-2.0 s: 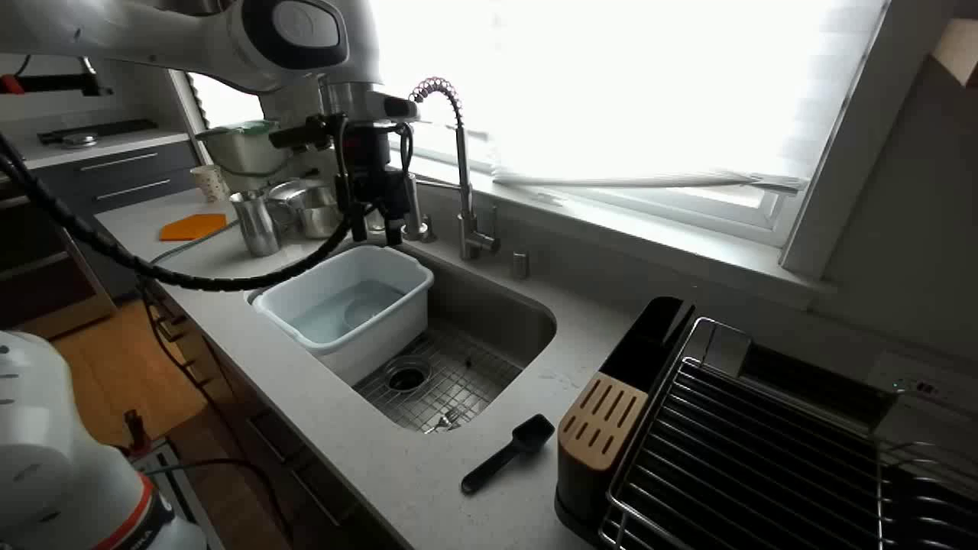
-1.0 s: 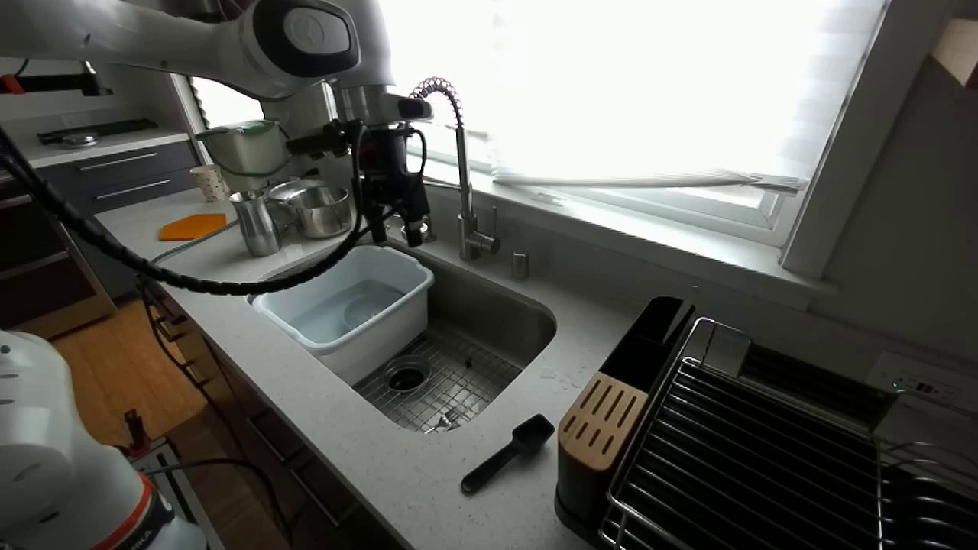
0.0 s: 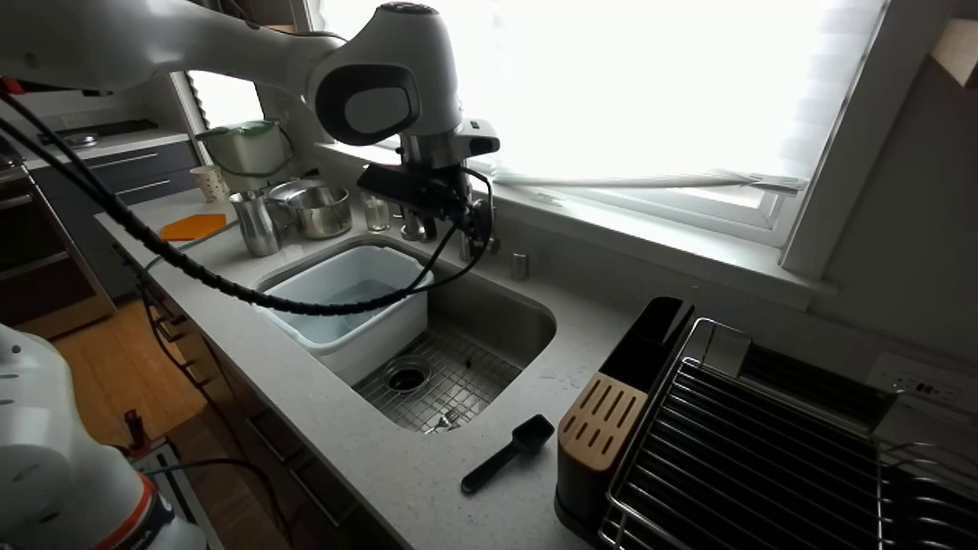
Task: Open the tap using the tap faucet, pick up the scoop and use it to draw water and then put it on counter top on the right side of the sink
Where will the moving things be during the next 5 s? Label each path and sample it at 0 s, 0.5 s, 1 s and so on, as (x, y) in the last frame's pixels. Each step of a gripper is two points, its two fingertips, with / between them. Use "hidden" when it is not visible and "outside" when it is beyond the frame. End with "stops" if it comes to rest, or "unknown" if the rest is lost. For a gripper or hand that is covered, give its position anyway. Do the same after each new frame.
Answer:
gripper: (475, 255)/(434, 240) (490, 249)/(450, 230) (503, 251)/(466, 231) (514, 246)/(479, 227) (515, 242)/(479, 224) (511, 235)/(478, 214) (509, 236)/(478, 214) (512, 234)/(481, 214) stops

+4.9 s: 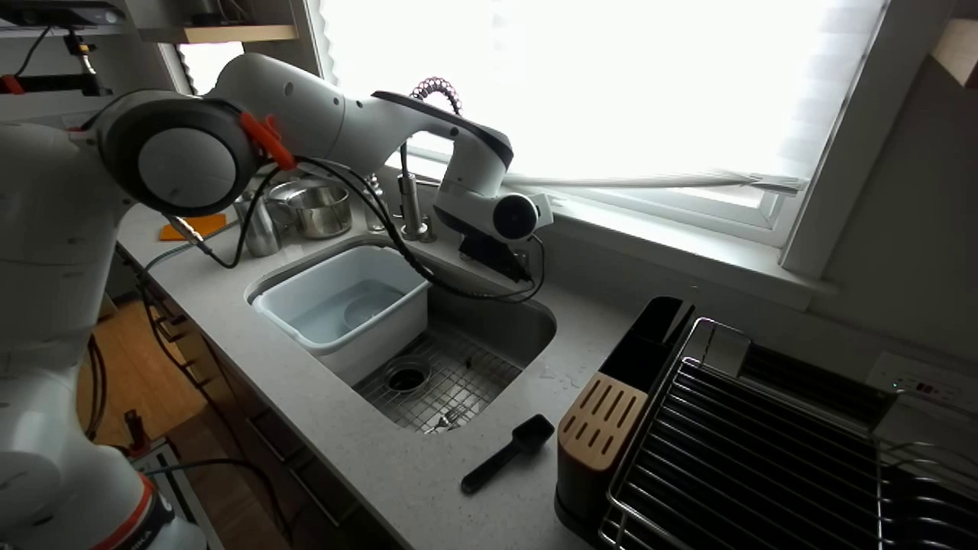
gripper: (513, 230)/(488, 216) (514, 230)/(487, 215) (510, 227)/(490, 216) (511, 228)/(490, 217) (506, 225)/(492, 218) (518, 230)/(489, 213) (511, 231)/(482, 210) (491, 243)/(462, 214) (471, 267)/(438, 235) (463, 275)/(431, 241) (468, 294)/(435, 260)

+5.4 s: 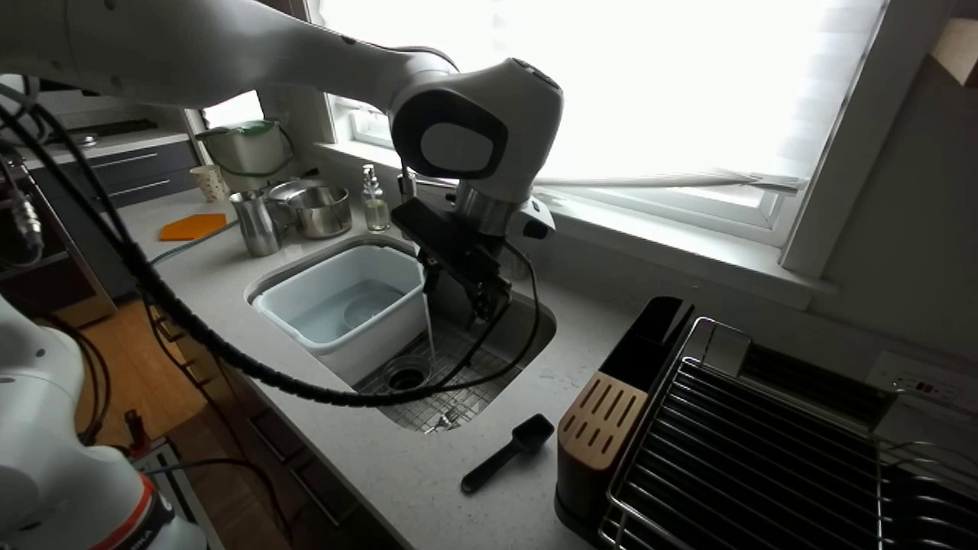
black scoop: (512, 449) (512, 449) (512, 449) (512, 449) (512, 449) (512, 449) (512, 449) (512, 449) (513, 450) (509, 412) (465, 360)
gripper: (469, 330)/(430, 295) (458, 378)/(417, 341) (449, 434)/(409, 390) (451, 436)/(410, 392) (481, 476)/(441, 430) (499, 499)/(462, 450) (507, 491)/(474, 442) (507, 484)/(485, 450) (503, 474)/(494, 462) (506, 442)/(496, 432) (462, 373)/(450, 367)

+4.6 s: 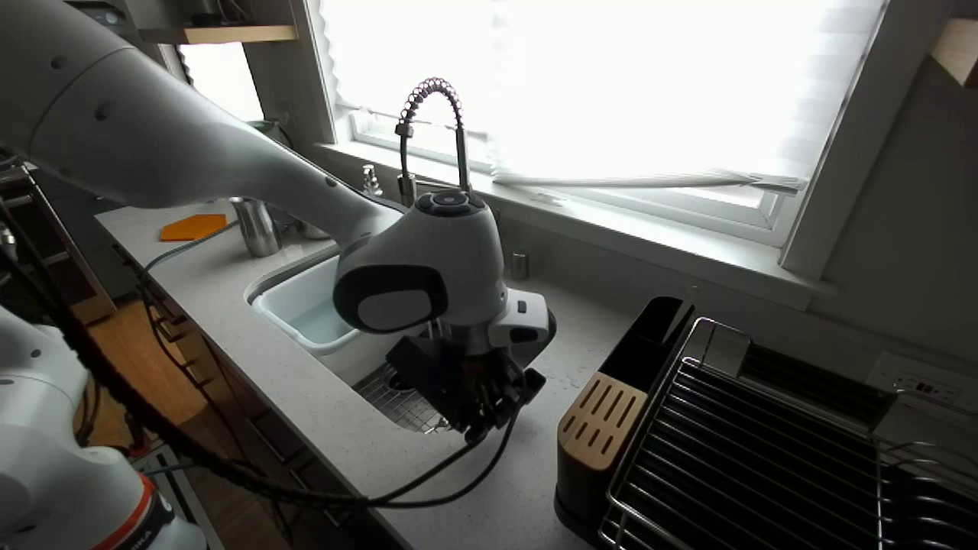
black scoop: (507, 403) (457, 352) (437, 339) (435, 322) (438, 307) (440, 304) (437, 304) (436, 304) (434, 306) (433, 305) (430, 296)
gripper: (501, 426)/(490, 416) (453, 366)/(440, 360) (444, 356)/(431, 351) (442, 333)/(429, 330) (442, 316)/(430, 316) (443, 305)/(431, 305) (436, 305)/(425, 305) (435, 306)/(423, 306) (435, 307)/(424, 307) (440, 318)/(429, 319) (443, 309)/(432, 311)

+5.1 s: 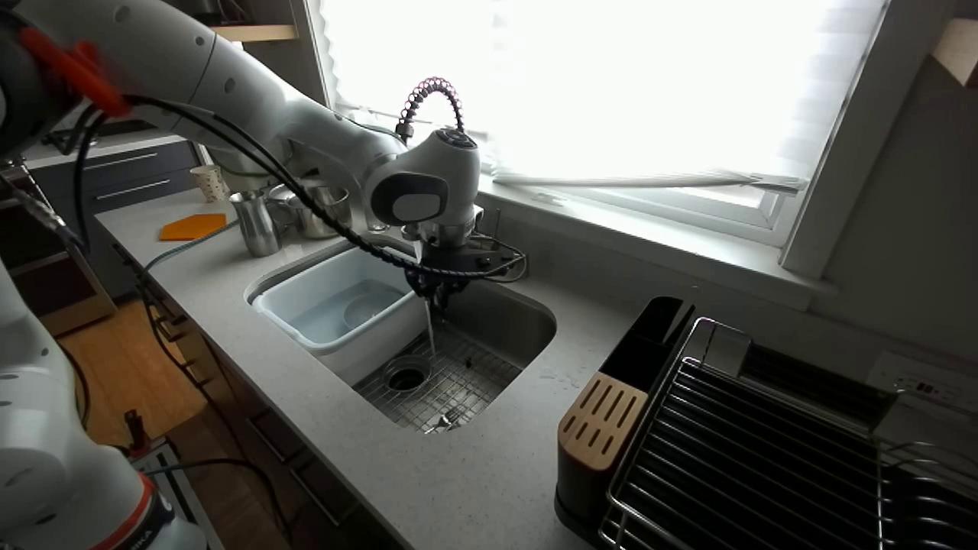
black scoop: (428, 293) (428, 290) (433, 295) (455, 309) (483, 333) (494, 363) (505, 388) (515, 401) (520, 408) stops
gripper: (443, 307)/(431, 308) (444, 305)/(432, 307) (449, 310)/(437, 312) (467, 319)/(455, 321) (495, 348)/(481, 347) (514, 380)/(500, 377) (504, 404)/(491, 398) (512, 422)/(500, 415) (524, 430)/(506, 419) (543, 410)/(502, 385) (559, 349)/(517, 327)

